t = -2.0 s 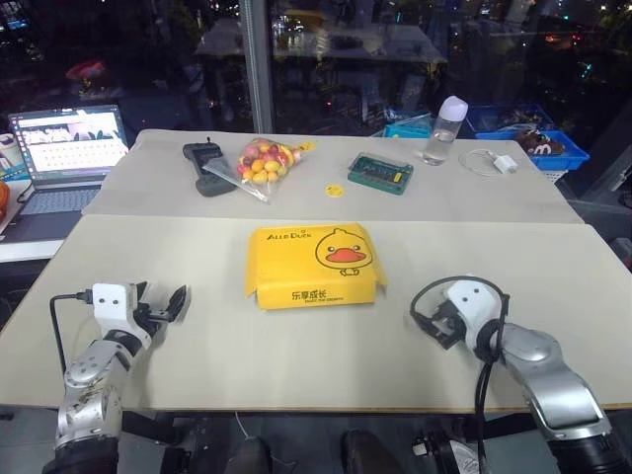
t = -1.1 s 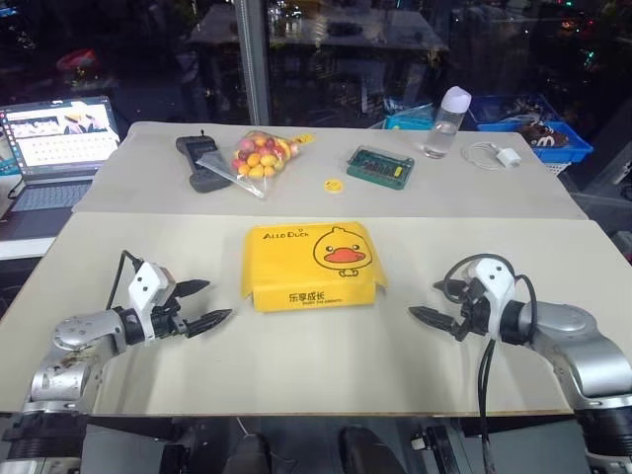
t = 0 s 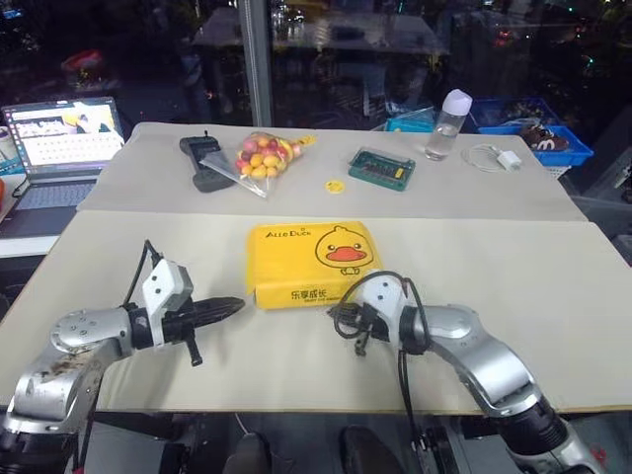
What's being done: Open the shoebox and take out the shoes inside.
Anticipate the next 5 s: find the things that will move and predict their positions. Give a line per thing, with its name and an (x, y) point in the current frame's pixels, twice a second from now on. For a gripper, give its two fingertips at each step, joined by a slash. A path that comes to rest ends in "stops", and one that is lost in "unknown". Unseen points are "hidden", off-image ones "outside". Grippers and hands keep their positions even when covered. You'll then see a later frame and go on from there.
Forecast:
yellow duck shoebox: (315, 266) (308, 261) (307, 260) (305, 260) (304, 258) (305, 258) (304, 257) (301, 254) (292, 236) (282, 232) (282, 232)
left gripper: (245, 303)/(243, 300) (251, 303)/(249, 300) (239, 310)/(237, 307) (227, 316)/(225, 313) (233, 314)/(231, 311) (237, 314)/(235, 311) (238, 317)/(236, 314) (241, 318)/(239, 315) (254, 311)/(252, 308) (264, 310)/(262, 307) (267, 312)/(265, 309)
right gripper: (327, 313)/(329, 310) (326, 264)/(328, 261) (323, 284)/(325, 281) (321, 304)/(323, 301) (312, 265)/(314, 262) (300, 234)/(302, 231) (315, 305)/(317, 302) (317, 289)/(319, 286) (309, 180)/(312, 177) (280, 186)/(293, 167) (290, 250)/(304, 230)

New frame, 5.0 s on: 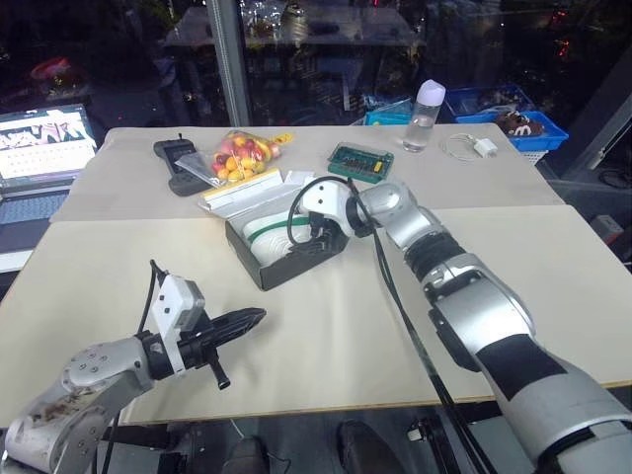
yellow duck shoebox: (282, 232) (280, 235) (283, 235) (286, 235) (294, 204) (298, 224) (318, 243) (324, 252) (330, 256) (340, 256) (360, 259)
green and white shoe: (291, 236) (289, 243) (291, 240) (292, 238) (282, 179) (283, 186) (303, 216) (319, 243) (334, 257) (354, 218) (490, 196)
green and white shoe: hidden hidden hidden hidden hidden hidden hidden hidden hidden (343, 277) (366, 279)
right gripper: (290, 250)/(304, 230) (293, 272)/(307, 247) (290, 262)/(304, 240) (286, 252)/(300, 234) (278, 182)/(294, 172) (278, 193)/(292, 185) (298, 224)/(312, 217) (316, 257)/(326, 247) (334, 277)/(339, 264) (340, 224)/(350, 216) (466, 211)/(475, 202)

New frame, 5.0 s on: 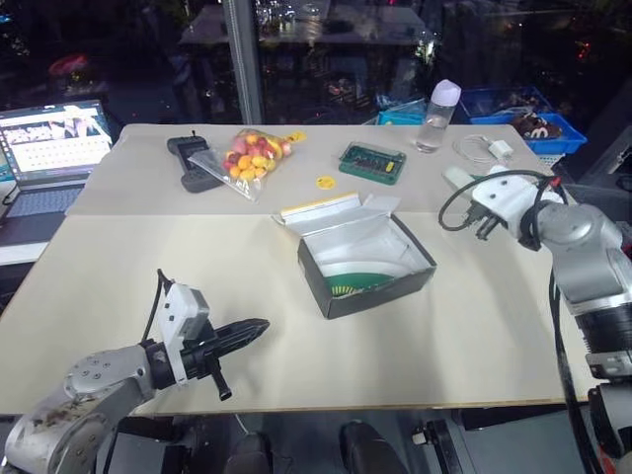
green and white shoe: (490, 196) (488, 236) (484, 254) (488, 256) (492, 257) stops
green and white shoe: (366, 279) (364, 279) (361, 279) (363, 279) (366, 279) (367, 277) (368, 270) (362, 236) (451, 238) (501, 274) (497, 289)
left gripper: (270, 323)/(268, 320) (275, 321)/(273, 318) (281, 316)/(279, 313) (283, 312)/(281, 309) (286, 309)/(284, 306) (289, 306)/(287, 303) (289, 307)/(287, 304) (289, 307)/(287, 304) (293, 311)/(291, 308) (297, 316)/(295, 313) (297, 317)/(295, 314)
right gripper: (466, 211)/(475, 202) (454, 255)/(464, 241) (438, 273)/(451, 247) (408, 273)/(417, 245) (377, 273)/(383, 244) (365, 274)/(369, 251) (364, 264)/(368, 255) (363, 231)/(368, 225) (456, 237)/(461, 232) (499, 274)/(504, 269) (493, 292)/(498, 286)

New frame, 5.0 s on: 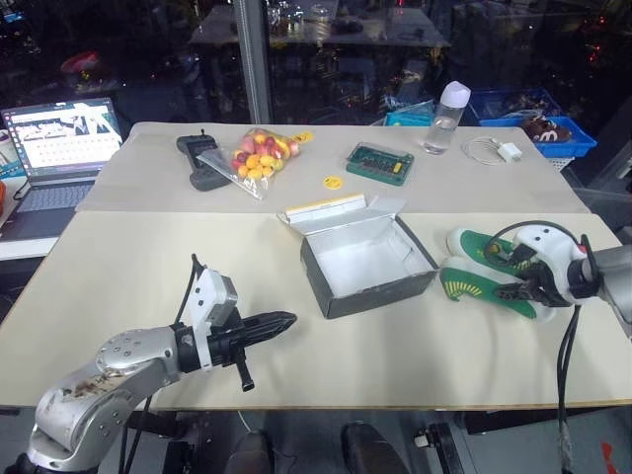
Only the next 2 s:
green and white shoe: (497, 289) (499, 271) (499, 271) (504, 274) (510, 277)
left gripper: (297, 317)/(295, 314) (295, 315)/(293, 312) (296, 312)/(294, 309) (253, 284)/(250, 282) (210, 256)/(206, 255)
right gripper: (493, 292)/(498, 286) (497, 266)/(503, 260) (520, 261)/(504, 247) (482, 273)/(489, 261) (443, 284)/(475, 276)

